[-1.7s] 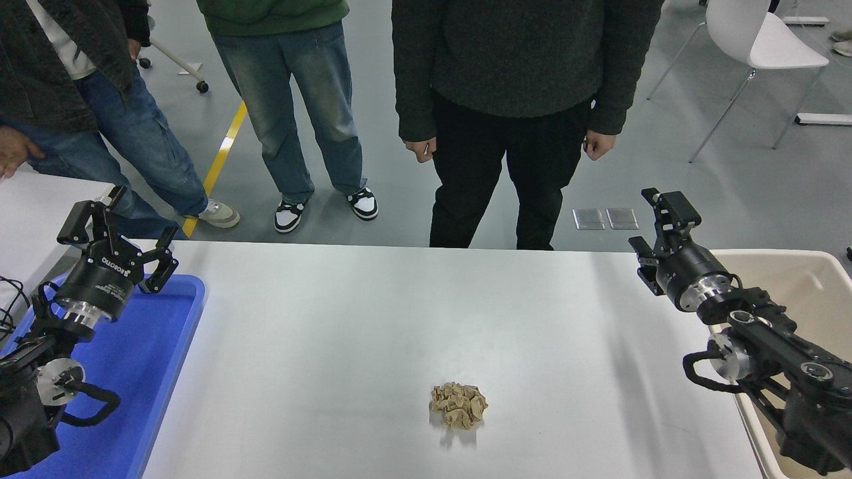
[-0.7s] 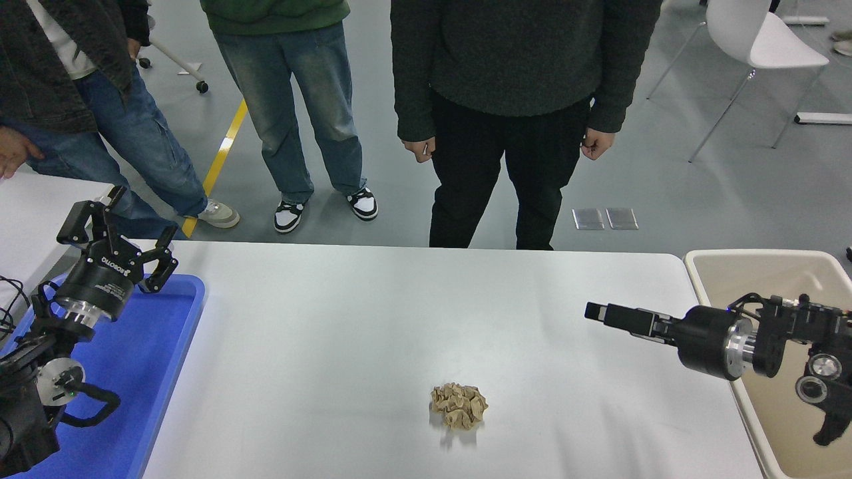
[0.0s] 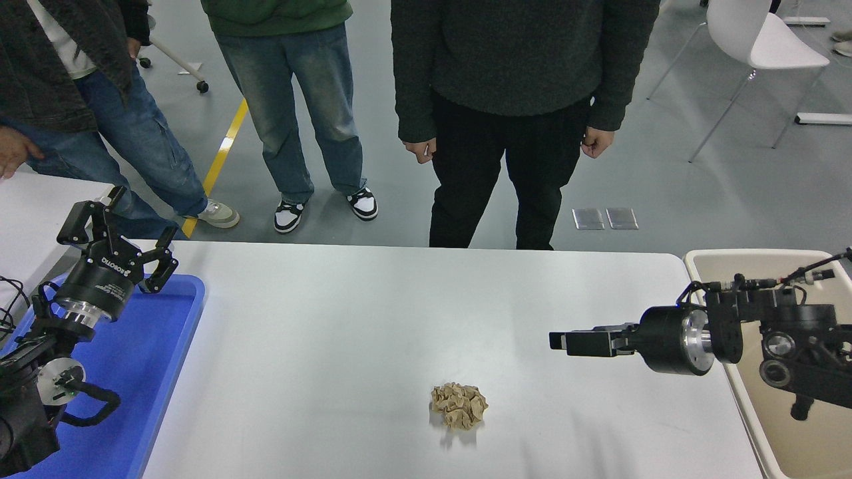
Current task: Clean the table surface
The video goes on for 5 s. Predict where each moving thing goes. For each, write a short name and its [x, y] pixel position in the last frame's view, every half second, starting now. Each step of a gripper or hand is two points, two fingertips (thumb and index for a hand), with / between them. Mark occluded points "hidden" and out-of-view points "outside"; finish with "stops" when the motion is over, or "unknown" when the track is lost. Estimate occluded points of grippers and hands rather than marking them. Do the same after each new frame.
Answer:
crumpled brown paper ball: [458, 404] [458, 404] [458, 404] [457, 404] [454, 404] [453, 404] [458, 402] [481, 378] [523, 326] [573, 277] [601, 257]
robot's right gripper: [545, 341]/[584, 336] [508, 369]/[548, 361] [482, 401]/[522, 393] [456, 417]/[497, 409] [437, 417]/[477, 409] [446, 412]/[466, 407] [465, 416]/[465, 416] [482, 395]/[482, 395] [530, 331]/[530, 331] [578, 287]/[578, 287] [609, 265]/[609, 265]

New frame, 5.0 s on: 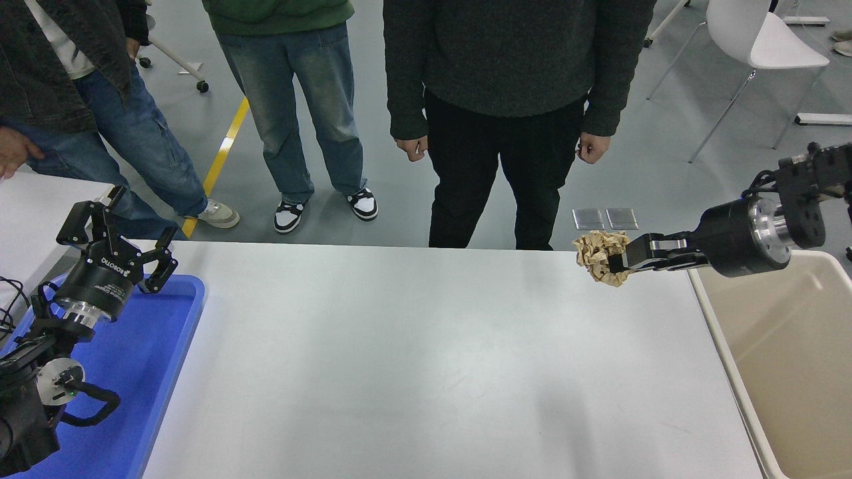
crumpled brown paper ball: [602, 257] [625, 239] [668, 221] [734, 216] [783, 242] [814, 266] [820, 279] hidden hidden hidden hidden
left hand of person in dark sweater: [425, 152]/[418, 160] [427, 153]/[420, 161] [429, 155]/[421, 163] [431, 157]/[423, 164] [431, 157]/[423, 164] [431, 156]/[423, 162] [432, 156]/[424, 162] [434, 156]/[426, 162] [436, 157]/[428, 165] [455, 162]/[447, 170] [506, 158]/[498, 167]
right hand of person in dark sweater: [578, 152]/[586, 162] [579, 148]/[586, 158] [580, 146]/[586, 156] [580, 146]/[586, 156] [579, 146]/[586, 158] [580, 145]/[586, 156] [580, 145]/[586, 156] [580, 145]/[586, 157] [585, 143]/[590, 154] [609, 134]/[614, 143] [650, 127]/[656, 136]
left hand of person in dark jacket: [41, 156]/[9, 177] [41, 156]/[9, 177] [41, 156]/[9, 177] [41, 156]/[9, 177] [41, 156]/[9, 177] [41, 156]/[9, 177] [41, 156]/[9, 177] [41, 156]/[9, 177] [40, 155]/[9, 177] [37, 128]/[17, 143] [36, 81]/[25, 88]
right hand of person in dark jacket: [136, 52]/[133, 60] [136, 52]/[133, 60] [136, 52]/[133, 60] [136, 52]/[133, 60] [136, 52]/[133, 60] [136, 52]/[133, 60] [136, 52]/[133, 60] [136, 52]/[133, 60] [136, 49]/[133, 57] [142, 33]/[139, 41] [156, 13]/[153, 21]
robot's right gripper: [609, 265]/[609, 265] [615, 262]/[615, 262] [671, 226]/[671, 226] [743, 221]/[743, 221] [787, 255]/[787, 255] [810, 277]/[810, 277] [817, 290]/[817, 290] [803, 267]/[837, 313] [805, 268]/[835, 314] [772, 241]/[789, 290] [727, 188]/[723, 238]

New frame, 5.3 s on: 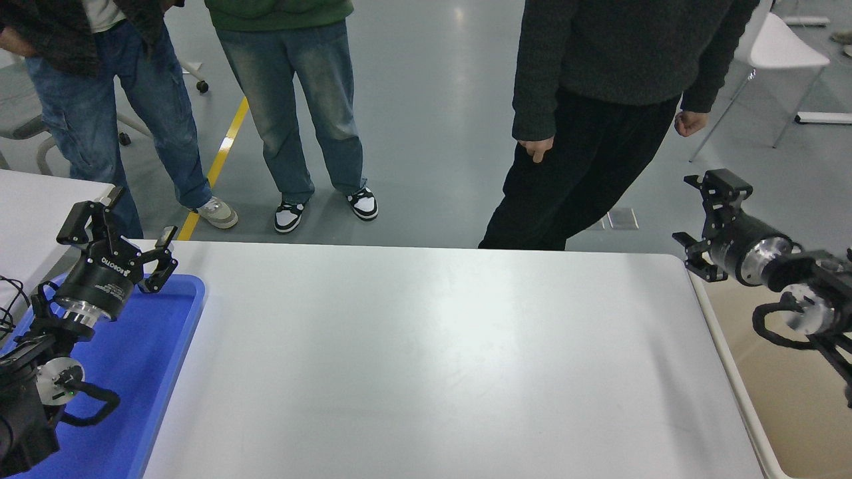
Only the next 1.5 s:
left hand of person in dark sweater: [547, 152]/[539, 161] [589, 151]/[579, 161] [768, 22]/[763, 51] [783, 192]/[771, 204]
right hand of person in dark sweater: [676, 125]/[683, 134] [691, 125]/[696, 134] outside [836, 172]/[843, 178]
robot's right gripper: [691, 176]/[679, 227] [632, 180]/[611, 229] [609, 178]/[583, 223] [621, 193]/[597, 236]

